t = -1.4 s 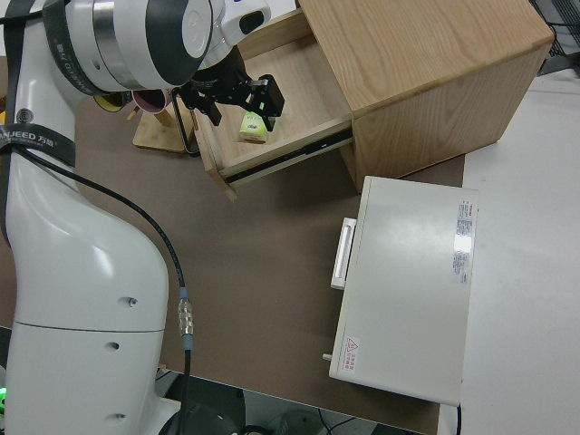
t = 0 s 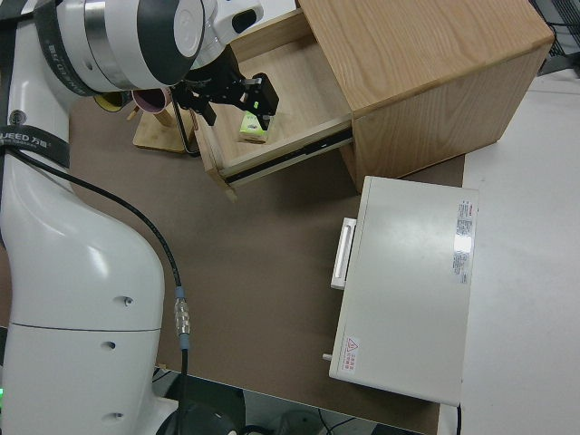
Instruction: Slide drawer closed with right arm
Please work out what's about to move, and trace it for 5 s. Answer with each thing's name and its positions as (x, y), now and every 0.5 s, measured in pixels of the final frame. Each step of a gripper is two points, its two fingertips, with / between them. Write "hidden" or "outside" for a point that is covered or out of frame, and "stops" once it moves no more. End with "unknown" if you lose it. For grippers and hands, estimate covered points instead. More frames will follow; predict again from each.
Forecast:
black two-finger gripper: (211, 125)/(266, 130) (212, 118)/(266, 122) (213, 110)/(266, 114) (214, 105)/(267, 108) (217, 103)/(270, 107) (219, 101)/(273, 106) (219, 101)/(273, 105) (219, 103)/(265, 107) (221, 108)/(249, 110) (211, 111)/(227, 112) (188, 113)/(196, 114)

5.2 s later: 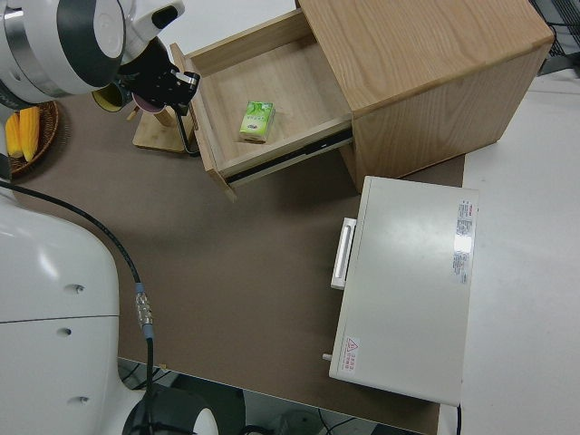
wooden drawer with black handle: (266, 100) (266, 100) (266, 100) (266, 100) (266, 100) (272, 97) (289, 91) (306, 84) (328, 75) (350, 67) (371, 58)
small green carton: (256, 121) (256, 121) (256, 121) (256, 121) (256, 121) (262, 119) (279, 112) (295, 106) (316, 97) (338, 89) hidden
black two-finger gripper: (179, 114)/(184, 115) (160, 124)/(165, 122) (141, 133)/(147, 129) (142, 144)/(149, 140) (159, 151)/(165, 147) (176, 148)/(183, 143) (195, 135)/(201, 130) (213, 122)/(219, 117) (236, 117)/(242, 111) (259, 112)/(266, 107) (281, 109)/(287, 104)

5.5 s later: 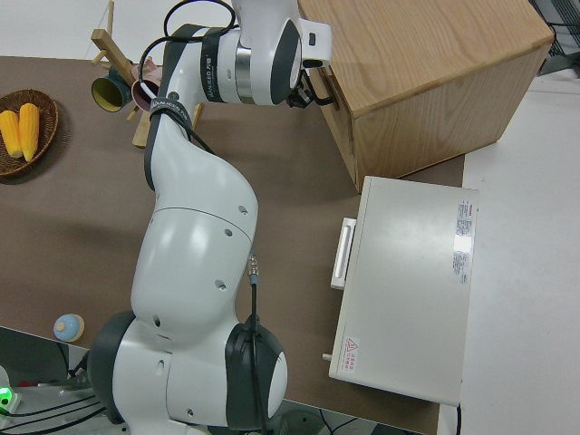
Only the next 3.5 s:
black two-finger gripper: (303, 108)/(308, 102) (305, 109)/(310, 104) (304, 110)/(310, 105) (302, 111)/(308, 106) (278, 113)/(284, 109) (249, 115)/(254, 113) (223, 117)/(230, 117) (221, 116)/(239, 116)

